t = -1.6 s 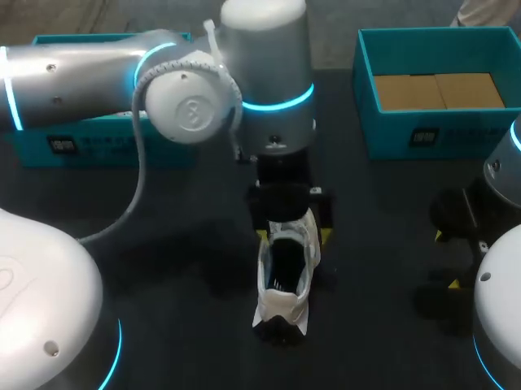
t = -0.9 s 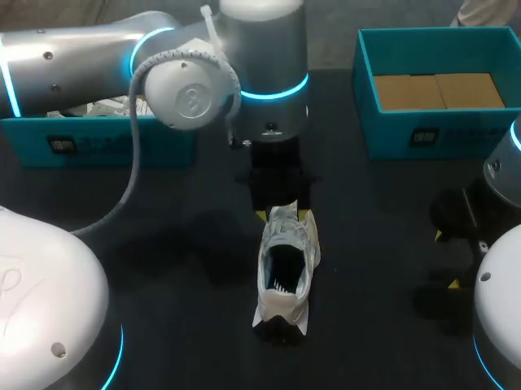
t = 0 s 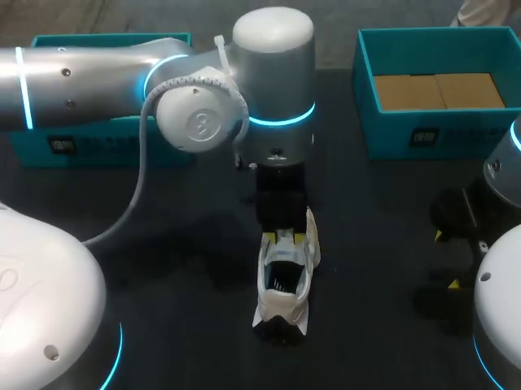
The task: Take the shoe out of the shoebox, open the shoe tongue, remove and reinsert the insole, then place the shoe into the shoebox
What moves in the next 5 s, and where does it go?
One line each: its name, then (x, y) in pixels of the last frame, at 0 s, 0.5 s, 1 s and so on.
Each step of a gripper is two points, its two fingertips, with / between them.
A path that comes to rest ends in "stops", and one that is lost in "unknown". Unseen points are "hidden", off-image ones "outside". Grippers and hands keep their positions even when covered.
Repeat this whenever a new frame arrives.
robot's left gripper: (293, 242)/(276, 242) (295, 252)/(278, 251) (297, 233)/(257, 239) (292, 227)/(246, 241) (294, 259)/(258, 287) (278, 264)/(264, 306) (278, 276)/(268, 322) (274, 286)/(268, 333) (277, 284)/(275, 330) (284, 290)/(284, 335) (282, 300)/(284, 345)

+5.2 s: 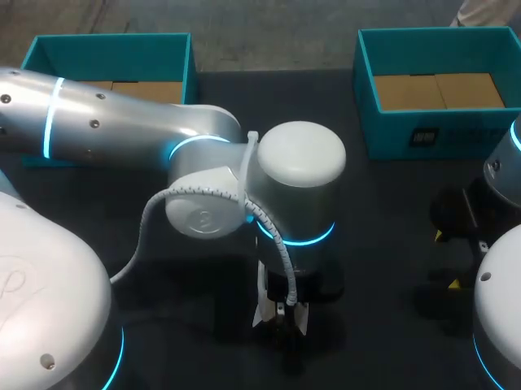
beige and white sneaker: (287, 269) (287, 269) (289, 262) (275, 231) (262, 200) (248, 169) (198, 121) (182, 101) (166, 82) (126, 57) (94, 40)
robot's left gripper: (281, 300)/(284, 344) (281, 311)/(283, 340) (282, 321)/(282, 330) (281, 312)/(282, 321) (262, 279)/(262, 287) (228, 224)/(227, 232) (180, 170)/(179, 177) (171, 164)/(170, 171) (159, 137)/(158, 144) (115, 104)/(116, 111) (88, 90)/(89, 95)

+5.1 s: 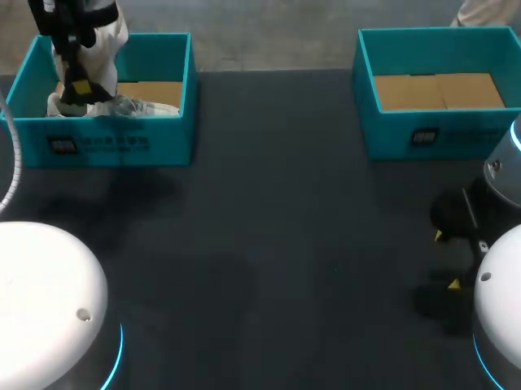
beige and white sneaker: (88, 37) (69, 19) (61, 10) (59, 7) (60, 4) (62, 5) (65, 6) (67, 7) (71, 12) (76, 17) (79, 31)
robot's left gripper: (84, 86)/(85, 91) (56, 55)/(56, 60) (53, 41)/(52, 45) (44, 37)/(44, 41) (29, 26)/(25, 30) (10, 20)/(3, 24) (9, 21)/(1, 25) outside outside (6, 21)/outside (17, 36)/(9, 36)

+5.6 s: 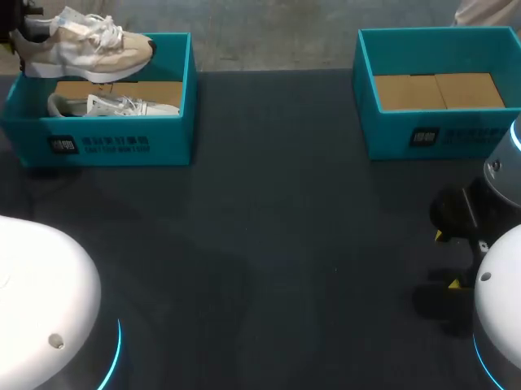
beige and white sneaker: (82, 49) (87, 50) (92, 46) (96, 49) (100, 54) (105, 58) (109, 62) (113, 65) (116, 71) (117, 76) (117, 79)
robot's left gripper: (22, 50)/(13, 50) (28, 50)/(20, 51) (35, 47)/(27, 48) (41, 50)/(33, 50) (43, 57)/(35, 57) (48, 61)/(40, 61) (54, 66)/(46, 66) (57, 69)/(50, 69) (61, 74)/(53, 74) (62, 79)/(55, 79) (62, 84)/(55, 84)

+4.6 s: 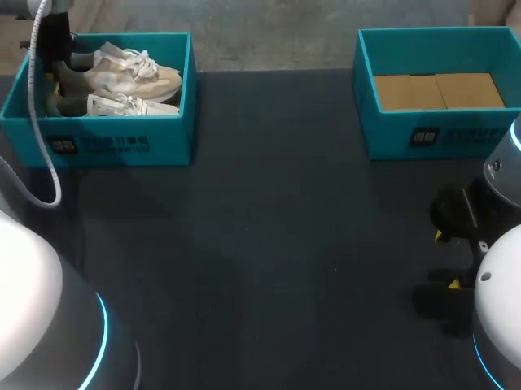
robot's left gripper: (62, 80)/(55, 80) (63, 84)/(55, 84) (67, 83)/(56, 84) (75, 76)/(50, 79) (81, 64)/(45, 69) (75, 46)/(37, 52) (55, 57)/(15, 61) (50, 66)/(8, 70) (53, 81)/(12, 84) (60, 97)/(22, 99) (66, 108)/(33, 109)

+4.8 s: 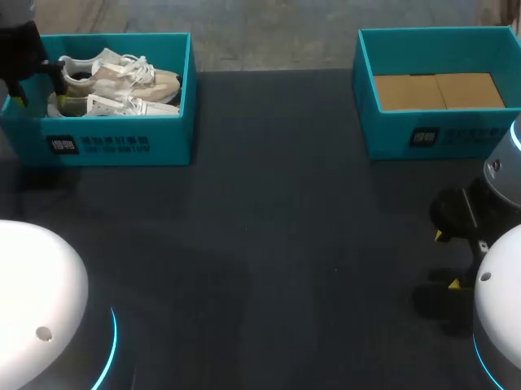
white sneaker with black logo: (112, 120) (112, 120) (112, 120) (112, 120) (112, 121) (109, 117) (104, 102) (98, 87) (87, 63) (77, 41) (69, 22)
robot's left gripper: (61, 104)/(28, 106) (70, 114)/(38, 114) (73, 122)/(41, 121) (70, 130)/(49, 130) (62, 128)/(50, 128) (59, 124)/(47, 124) (51, 109)/(39, 110) (43, 93)/(31, 94) (29, 73)/(17, 74) (7, 44)/outside outside

